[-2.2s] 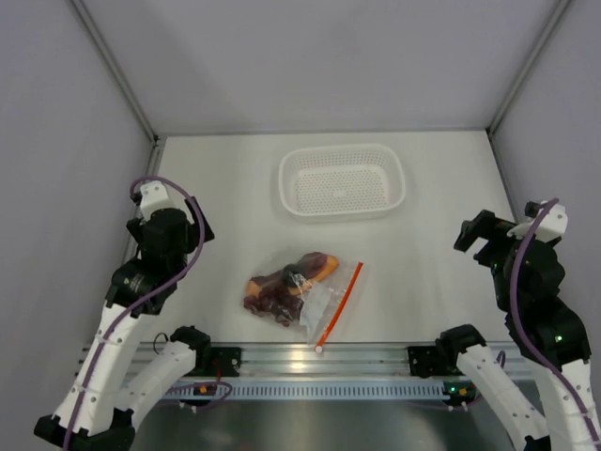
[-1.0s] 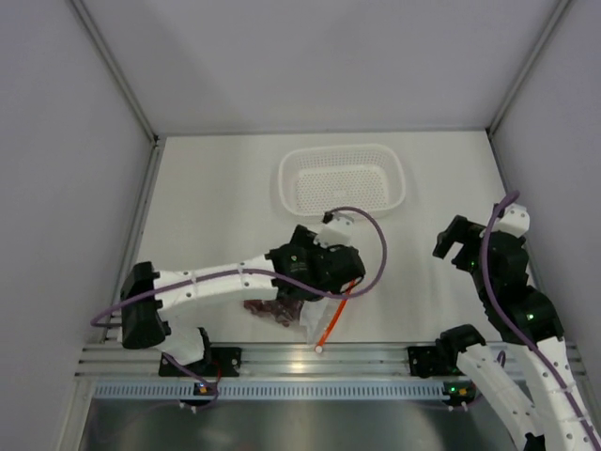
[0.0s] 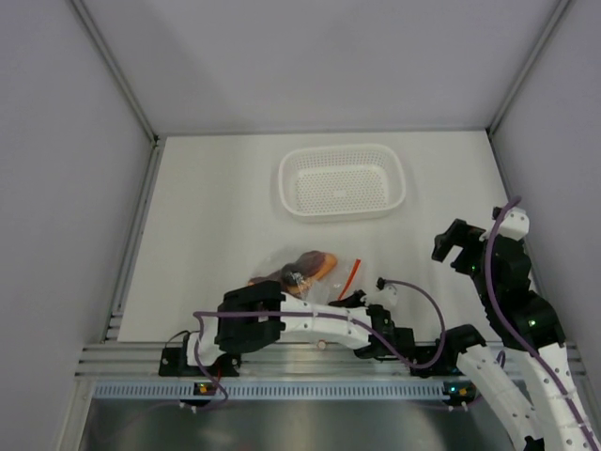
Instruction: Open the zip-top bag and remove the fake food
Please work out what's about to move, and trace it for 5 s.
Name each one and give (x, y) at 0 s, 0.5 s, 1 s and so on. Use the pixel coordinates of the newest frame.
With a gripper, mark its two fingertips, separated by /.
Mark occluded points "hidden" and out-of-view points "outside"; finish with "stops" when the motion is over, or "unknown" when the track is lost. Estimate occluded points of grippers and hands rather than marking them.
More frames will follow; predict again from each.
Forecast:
clear zip-top bag with orange zipper: (304, 291) (308, 255) (318, 226) (310, 237) (300, 246) (301, 246) (301, 246) (306, 250) (335, 271) (336, 274) (327, 273)
fake bacon slab, orange and dark red: (293, 273) (292, 241) hidden hidden (287, 229) hidden hidden (297, 236) (330, 261) (328, 270) (320, 274)
bunch of fake red grapes: hidden hidden (334, 249) (324, 262) (310, 275) (311, 275) (310, 276) (314, 280) (344, 301) (360, 293) (359, 290)
dark round fake fruit: (291, 274) hidden hidden hidden hidden hidden hidden hidden (323, 276) (328, 283) (323, 286)
robot's left gripper: (330, 303)/(330, 303) (312, 231)/(312, 231) (304, 207)/(304, 207) (297, 221)/(297, 221) (293, 228)/(293, 228) (287, 229)/(287, 229) (286, 230)/(287, 228) (263, 216)/(292, 190) (280, 180)/(316, 185) (325, 189)/(333, 230) (338, 214)/(331, 246)
robot's right gripper: (438, 236)/(476, 247) (413, 237)/(447, 240) (365, 256)/(386, 239) (335, 265)/(349, 239) (323, 260)/(331, 248) (316, 252)/(323, 243) (318, 250)/(319, 249) (326, 254)/(327, 253) (350, 255)/(351, 254) (341, 248)/(342, 247) (342, 250)/(342, 249)

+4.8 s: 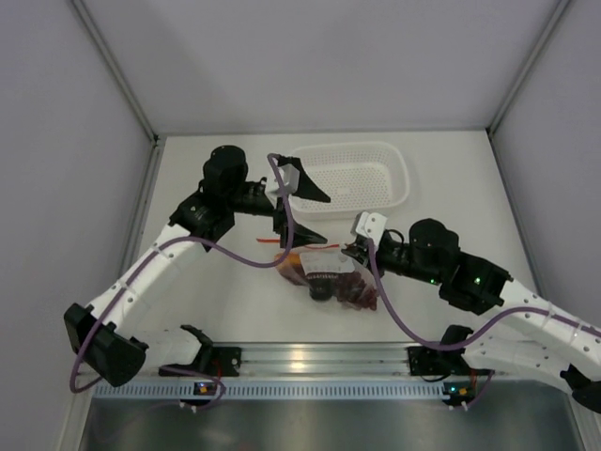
clear zip-top bag with orange zipper: (325, 274) (329, 271) (329, 269) (331, 268) (342, 266) (358, 260) (364, 255) (369, 262) (361, 270) stops
fake bacon slab, orange and dark red: (317, 275) (322, 273) (322, 272) (324, 272) (334, 267) (349, 261) (359, 258) (365, 264) (356, 272) (350, 275) (350, 274)
bunch of fake red grapes: (357, 291) (362, 288) (359, 289) (361, 289) (370, 287) (386, 279) (396, 273) (400, 282) (389, 296) stops
dark round fake fruit: (321, 288) (326, 284) (324, 283) (326, 283) (335, 279) (351, 273) (362, 270) (366, 276) (355, 284) stops
robot's left gripper: (331, 202)/(327, 240) (346, 227)/(339, 252) (350, 238)/(347, 251) (350, 244)/(350, 244) (348, 242)/(348, 243) (324, 223)/(324, 223) (305, 222)/(305, 222) (307, 217)/(310, 232) (333, 191)/(338, 220) (347, 200)/(348, 226) (346, 211)/(346, 235)
robot's right gripper: (342, 249)/(342, 248) (342, 249)/(342, 248) (343, 247)/(343, 246) (345, 247)/(345, 246) (355, 243)/(355, 242) (384, 231)/(385, 230) (401, 229)/(401, 229) (393, 235)/(393, 235) (377, 247)/(378, 246) stops

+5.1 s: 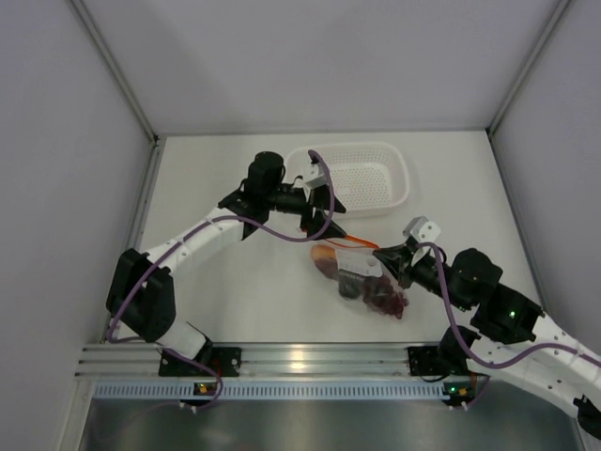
clear zip-top bag with orange zipper: (357, 272) (355, 272) (349, 269) (291, 233) (274, 255) (282, 258) (285, 258) (292, 252) (306, 254) stops
fake bacon slab, orange and dark red: (350, 274) (350, 274) (344, 274) (276, 236) (261, 264) (272, 263) (278, 262) (286, 261) (293, 263) stops
bunch of fake red grapes: (385, 297) (384, 297) (380, 292) (296, 223) (276, 239) (280, 240) (283, 240) (291, 241) (299, 245) stops
dark round fake fruit: (351, 287) (350, 287) (346, 286) (286, 251) hidden hidden hidden hidden hidden hidden hidden
robot's left gripper: (346, 212)/(346, 235) (345, 230)/(344, 243) (338, 232)/(338, 232) (279, 209)/(279, 209) (266, 238)/(266, 238) (286, 244)/(286, 244) (288, 244)/(288, 244) (287, 243)/(287, 243) (300, 236)/(300, 236) stops
robot's right gripper: (374, 250)/(374, 249) (373, 250)/(374, 249) (371, 248)/(372, 247) (351, 228)/(356, 225) (313, 239)/(330, 237) (288, 254)/(307, 259) (288, 270)/(296, 273) (327, 259)/(328, 259) (343, 258)/(352, 258) (317, 247)/(328, 245) (296, 269)/(309, 266)

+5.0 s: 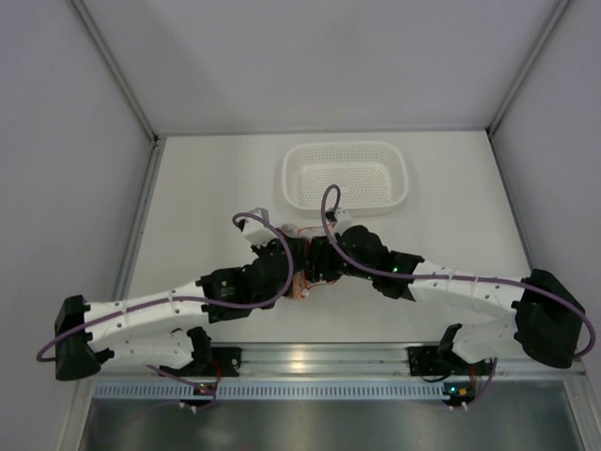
fake bacon slab, orange and dark red: (295, 264) (294, 263) (293, 261) (290, 260) (297, 257) (306, 259) (318, 278) (333, 306) (355, 261) (380, 193) (369, 165)
bunch of fake red grapes: (300, 245) (298, 242) (300, 242) (299, 241) (303, 239) (310, 240) (309, 245) (304, 252) (302, 260) stops
robot's left gripper: (303, 239)/(303, 239) (302, 241)/(302, 241) (299, 245)/(299, 245) (297, 245)/(297, 245) (296, 249)/(296, 249) (302, 264)/(302, 264) (295, 263)/(295, 263) (288, 252)/(288, 252) (280, 249)/(280, 249) stops
robot's right gripper: (295, 270)/(308, 267) (294, 275)/(302, 274) (300, 275)/(304, 275) (292, 280)/(296, 279) (301, 276)/(302, 276) (312, 267)/(313, 267) (327, 286)/(328, 286) (351, 319)/(352, 318) (380, 287)/(380, 286) (381, 217)/(383, 217) (359, 178)/(360, 178)

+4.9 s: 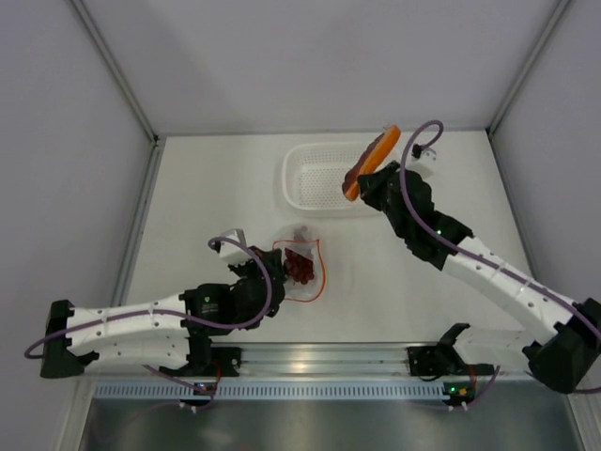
clear zip-top bag with orange zipper: (298, 263) (296, 267) (296, 268) (304, 267) (312, 264) (312, 263) (302, 262) stops
fake bacon slab, orange and dark red: (371, 163) (353, 175) (352, 192) stops
bunch of fake red grapes: (300, 260) (294, 266) (294, 268) (298, 269) hidden hidden (286, 252) (288, 252) (299, 256) (310, 262) (316, 265)
robot's left gripper: (278, 250)/(278, 250) (276, 247)/(276, 247) (281, 246)/(281, 246) (296, 245)/(296, 245) (306, 245)/(306, 245) (309, 244)/(309, 244) (303, 249)/(303, 249) (291, 251)/(291, 251) stops
robot's right gripper: (362, 177)/(363, 178) (340, 182)/(341, 182) (317, 164)/(339, 177) (336, 207)/(354, 210) (328, 251)/(338, 248) (304, 264)/(317, 262) (291, 269)/(314, 262) (297, 264)/(301, 263) (302, 257)/(305, 255) (308, 260)/(312, 258) (313, 268)/(316, 266)

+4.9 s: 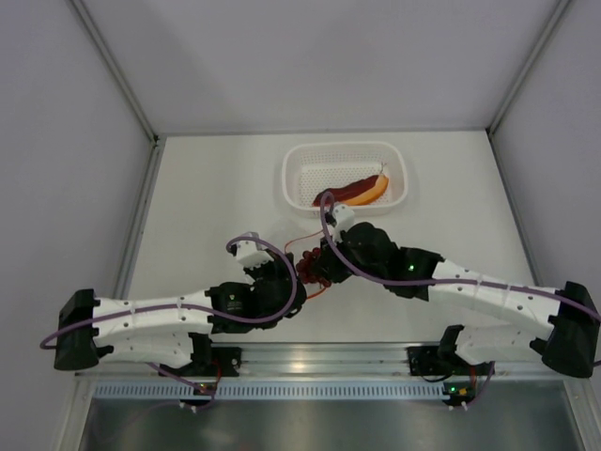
clear zip-top bag with orange zipper: (299, 263) (296, 263) (294, 263) (294, 263) (295, 263) (295, 262) (298, 261) (308, 259) (320, 258) (326, 256) (319, 257)
bunch of fake red grapes: (315, 267) (329, 254) (355, 212) (336, 189) (319, 186) (323, 180) (331, 173) stops
robot's left gripper: (289, 254)/(289, 254) (290, 254)/(290, 254) (287, 253)/(287, 253) (287, 253)/(287, 253) (289, 255)/(289, 255) (288, 253)/(288, 253) (291, 251)/(291, 251) (300, 247)/(300, 247) (313, 242)/(313, 242) (319, 241)/(319, 241) (318, 239)/(318, 239)
robot's right gripper: (313, 267)/(316, 265) (327, 260)/(330, 257) (355, 213)/(359, 211) (345, 179)/(348, 179) (307, 180)/(311, 180) (332, 174)/(347, 175) (348, 163)/(375, 164) (357, 193)/(373, 200) (342, 220)/(352, 221) (328, 244)/(336, 245) (304, 257)/(312, 258)

